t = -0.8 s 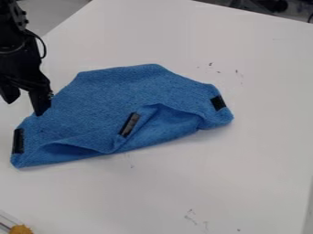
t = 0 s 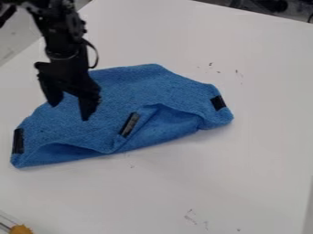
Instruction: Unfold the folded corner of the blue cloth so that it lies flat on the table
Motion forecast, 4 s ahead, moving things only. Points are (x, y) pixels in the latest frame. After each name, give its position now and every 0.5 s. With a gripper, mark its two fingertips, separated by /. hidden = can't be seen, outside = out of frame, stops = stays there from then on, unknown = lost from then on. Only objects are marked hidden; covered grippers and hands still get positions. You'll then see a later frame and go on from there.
blue cloth: (122, 113) (122, 113) (122, 113) (122, 114) (122, 115) (123, 116) (123, 122) (122, 135) (123, 150)
black robot gripper: (54, 106)/(85, 120) (79, 115)/(111, 128) (104, 124)/(136, 136) (118, 131)/(146, 141) (125, 137)/(144, 144) (133, 143)/(143, 147) (135, 166)/(140, 168) (128, 195)/(135, 197) (120, 203)/(151, 221)

